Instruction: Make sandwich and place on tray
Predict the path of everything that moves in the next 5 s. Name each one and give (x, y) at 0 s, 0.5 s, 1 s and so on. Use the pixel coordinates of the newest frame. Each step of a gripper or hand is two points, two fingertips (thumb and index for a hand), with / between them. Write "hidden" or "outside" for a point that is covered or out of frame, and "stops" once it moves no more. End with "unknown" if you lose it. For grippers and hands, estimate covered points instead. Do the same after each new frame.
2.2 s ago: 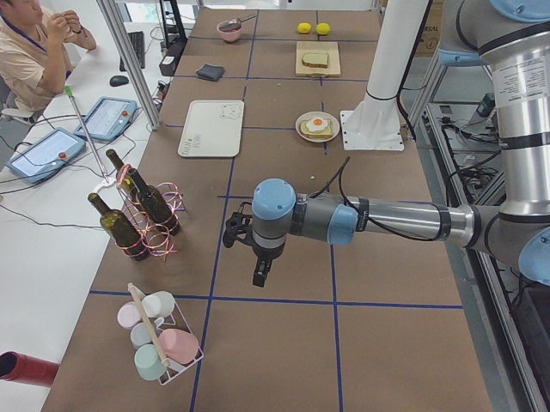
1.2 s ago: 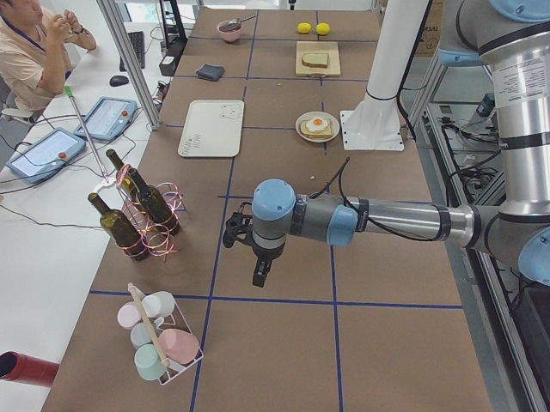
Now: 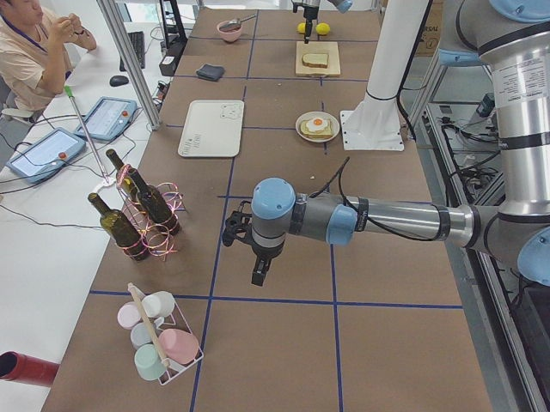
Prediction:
top bread slice: (315, 60) (315, 60) (315, 60) (315, 60) (315, 60) (316, 62) (316, 64) (317, 73) (318, 91) (319, 109) (319, 116)
hand on the left: (67, 19)/(73, 21) (69, 21)/(74, 24) (69, 21)/(74, 25) (68, 21)/(73, 25) (67, 21)/(72, 24) (58, 19)/(60, 20) (45, 16)/(44, 15) (40, 16)/(37, 13) (47, 19)/(48, 19) (54, 22)/(58, 25) (57, 23)/(62, 27)
hand on the right: (70, 19)/(70, 15) (71, 20)/(71, 16) (71, 21)/(71, 17) (71, 21)/(70, 18) (71, 21)/(70, 18) (67, 22)/(66, 19) (62, 24)/(60, 21) stops
robot's right gripper: (306, 45)/(306, 40) (310, 53)/(309, 49) (312, 53)/(311, 50) (314, 56)/(313, 53) (315, 57)/(314, 55) (315, 56)/(315, 56) (317, 55)/(317, 55) (314, 67)/(314, 67) (310, 85)/(310, 86) (317, 105)/(317, 105) (318, 110)/(318, 110)

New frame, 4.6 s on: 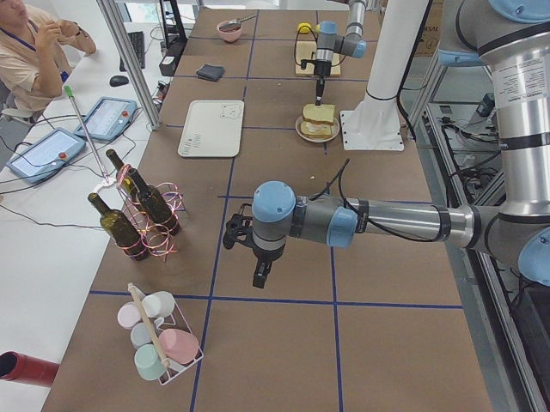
hand on the left: (55, 23)/(60, 27) (58, 23)/(63, 27) (60, 23)/(65, 27) (61, 24)/(66, 28) (61, 25)/(66, 29) (64, 27)/(70, 31) (68, 29)/(74, 34) (69, 30)/(75, 34) (69, 30)/(75, 34) (69, 30)/(74, 34) (66, 26)/(71, 30)
hand on the right: (59, 26)/(57, 22) (61, 26)/(58, 22) (63, 27)/(60, 22) (63, 18)/(62, 12) (64, 9)/(64, 1) (61, 7)/(60, 1) (58, 6)/(55, 2) (57, 6)/(53, 2) (56, 6)/(52, 2) (56, 7)/(52, 2) (60, 15)/(57, 11)
robot's left gripper: (261, 282)/(270, 254) (261, 282)/(270, 254) (261, 282)/(270, 254) (261, 283)/(271, 254) (260, 276)/(270, 248) (243, 245)/(259, 221) (216, 199)/(239, 181) (251, 155)/(268, 136) (288, 143)/(294, 122) (306, 140)/(307, 128) (312, 144)/(312, 134)
robot's right gripper: (318, 107)/(317, 107) (318, 111)/(318, 111) (318, 114)/(318, 114) (311, 111)/(311, 109) (290, 86)/(292, 79) (273, 52)/(272, 43) (283, 15)/(280, 6) (299, 5)/outside stops

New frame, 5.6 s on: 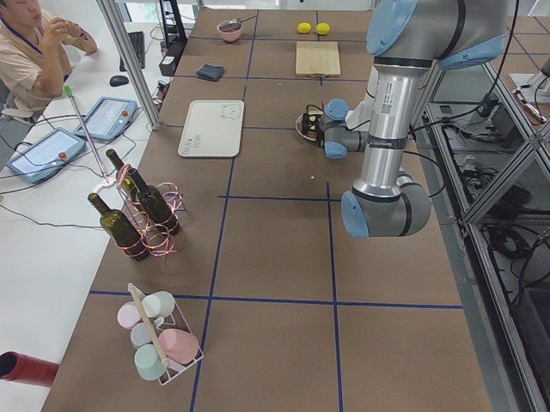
top bread slice: (317, 123) (290, 114) (262, 105) (234, 98) (210, 108) (211, 123) stops
round cream plate: (317, 127) (290, 118) (263, 109) (235, 101) (210, 112) (211, 126) stops
bread slice with fried egg: (316, 127) (289, 118) (262, 109) (234, 101) (210, 112) (210, 126) stops
hand on the left: (62, 21)/(67, 24) (60, 20)/(65, 24) (58, 19)/(63, 23) (56, 19)/(62, 23) (55, 20)/(61, 23) (50, 18)/(56, 22) (52, 19)/(59, 25) (53, 19)/(60, 26) stops
hand on the right: (65, 26)/(63, 21) (64, 25)/(62, 21) (63, 25)/(60, 21) (62, 25)/(60, 20) (64, 23)/(63, 19) (67, 21)/(68, 15) (66, 21)/(66, 15) (60, 15)/(58, 10) (54, 8)/(50, 4) (54, 9)/(51, 4) (58, 14)/(57, 8)
robot's left gripper: (317, 142)/(317, 138) (316, 137)/(316, 136) (286, 124)/(286, 123) (232, 113)/(233, 112) (206, 124)/(206, 123) (203, 133)/(205, 128) (201, 141)/(211, 126) (208, 158)/(224, 144) (220, 221)/(238, 202) (251, 286)/(265, 260) (267, 305)/(279, 276)

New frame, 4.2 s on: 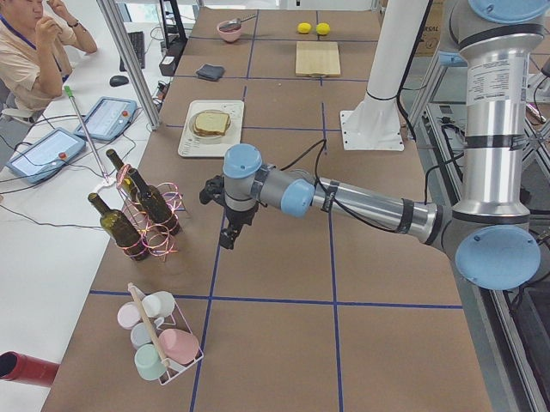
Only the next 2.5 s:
hand on the right: (52, 6)/(47, 2) (56, 11)/(53, 6) (60, 16)/(59, 9) (63, 20)/(64, 13) (61, 22)/(61, 17) (60, 24)/(57, 21)
robot's left gripper: (231, 248)/(248, 226) (260, 297)/(274, 269) (267, 306)/(279, 277) stops

